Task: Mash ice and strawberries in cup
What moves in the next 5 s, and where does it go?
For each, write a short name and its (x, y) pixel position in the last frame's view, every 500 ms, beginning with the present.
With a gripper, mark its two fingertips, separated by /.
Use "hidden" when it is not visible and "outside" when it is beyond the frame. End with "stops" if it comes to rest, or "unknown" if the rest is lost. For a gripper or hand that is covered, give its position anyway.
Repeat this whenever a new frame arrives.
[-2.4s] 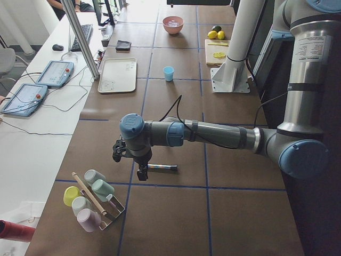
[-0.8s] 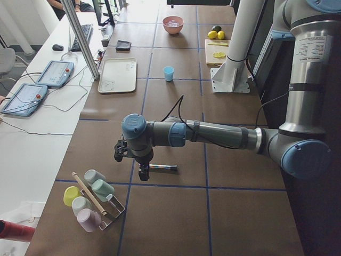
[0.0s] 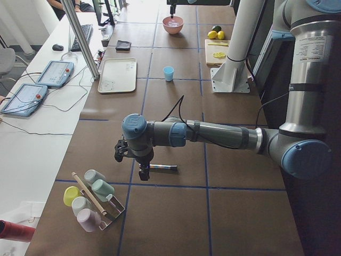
clear ice cube: (174, 25) (174, 25) (174, 25) (174, 25) (174, 25) (174, 24) (173, 23) (173, 22) (171, 35) (170, 48) (168, 58)
robot's right gripper: (172, 21)/(174, 16) (172, 24)/(176, 19) (174, 25)/(177, 21) (175, 27)/(178, 22) (174, 27)/(177, 23) (175, 27)/(177, 24) (175, 27)/(175, 25) (172, 24)/(173, 23) (170, 33)/(171, 33) (169, 55)/(171, 55) (167, 67)/(169, 66)

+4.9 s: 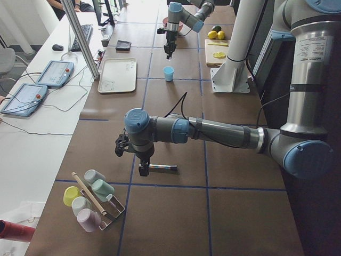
robot's right gripper: (167, 65)/(169, 65) (167, 69)/(169, 68) (166, 66)/(172, 64) (165, 45)/(170, 42) (166, 27)/(168, 23) (171, 22)/(171, 17) (172, 23)/(172, 17) (173, 24)/(173, 19) (173, 25)/(173, 20) stops

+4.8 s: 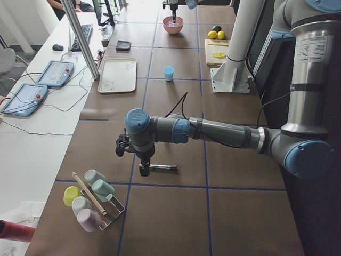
clear ice cube: (174, 23) (176, 21) (175, 29) (173, 43) (171, 58) hidden hidden hidden hidden hidden hidden
robot's right gripper: (174, 24)/(174, 23) (175, 22)/(175, 21) (174, 27)/(174, 27) (173, 46)/(174, 45) (170, 66)/(171, 65) (170, 69)/(171, 68) (168, 68)/(173, 66) (168, 52)/(172, 49) (169, 31)/(170, 27) (172, 23)/(170, 18) (172, 24)/(171, 18)

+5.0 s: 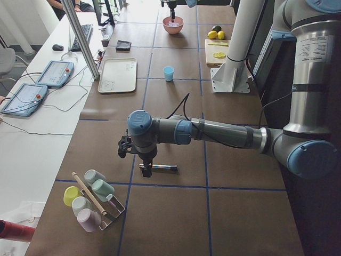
clear ice cube: (172, 25) (172, 25) (172, 25) (171, 24) (171, 22) (171, 21) (171, 30) (171, 44) hidden hidden hidden
robot's right gripper: (172, 24)/(171, 19) (171, 25)/(170, 20) (171, 26)/(170, 21) (171, 27)/(170, 22) (171, 26)/(170, 23) (170, 22)/(170, 21) (169, 25)/(169, 24) (171, 48)/(172, 48) (170, 68)/(171, 68) (170, 70)/(171, 69) (168, 67)/(171, 65)

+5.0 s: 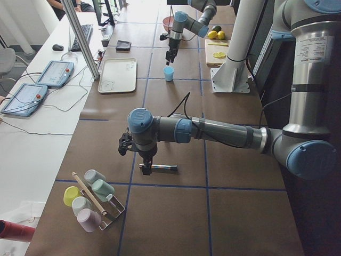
robot's left gripper: (150, 172)/(153, 154) (153, 151)/(157, 136) (161, 141)/(164, 128) (162, 143)/(165, 130) (162, 143)/(164, 131) (164, 144)/(166, 132) (164, 143)/(166, 134) (163, 131)/(164, 127) (160, 91)/(159, 87) (164, 69)/(163, 65) (164, 68)/(163, 64)
robot's right gripper: (167, 66)/(171, 63) (164, 42)/(169, 39) (164, 27)/(167, 23) stops

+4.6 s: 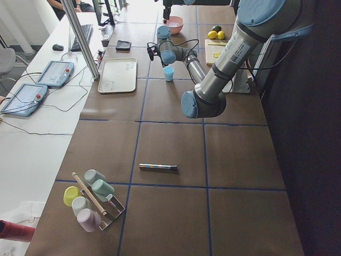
robot's left gripper: (164, 68)/(162, 64) (165, 69)/(164, 65) (166, 71)/(165, 67) (168, 72)/(165, 63) (163, 86)/(161, 76) (157, 125)/(159, 114) (156, 160)/(158, 147) (150, 168)/(151, 156) (147, 171)/(147, 159) (148, 172)/(149, 160) (149, 172)/(149, 161)
robot's right gripper: (165, 25)/(167, 21) (165, 25)/(167, 22) (165, 25)/(168, 22) (165, 25)/(168, 22) (166, 22)/(168, 19) (167, 19)/(168, 16) (169, 18)/(171, 15) stops

